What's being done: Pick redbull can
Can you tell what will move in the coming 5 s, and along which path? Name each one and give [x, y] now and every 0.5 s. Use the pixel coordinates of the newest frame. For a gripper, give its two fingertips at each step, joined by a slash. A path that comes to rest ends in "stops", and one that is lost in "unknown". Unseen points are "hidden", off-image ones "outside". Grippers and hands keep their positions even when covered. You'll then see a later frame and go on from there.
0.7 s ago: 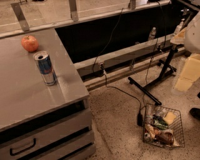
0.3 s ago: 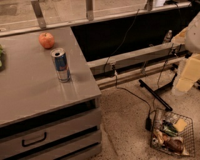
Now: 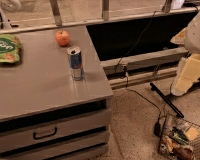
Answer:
blue and silver Red Bull can: [76, 63] [97, 69] [104, 70] stops
robot gripper: [176, 93]/[171, 41] [176, 93]/[171, 41] [174, 92]/[173, 41] [171, 93]/[181, 45] [167, 95]/[187, 53] [160, 95]/[184, 58] [150, 94]/[174, 58] [141, 94]/[164, 58] [133, 93]/[154, 57] [118, 92]/[140, 57] [104, 90]/[125, 56]

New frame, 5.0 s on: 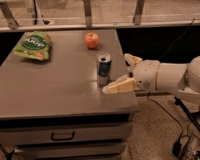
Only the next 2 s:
blue and silver Red Bull can: [104, 70] [104, 70] [103, 70] [101, 71] [97, 72]
robot gripper: [104, 90]/[125, 56] [94, 89]/[115, 55] [87, 85]/[108, 55] [83, 81]/[101, 56] [82, 74]/[94, 58]

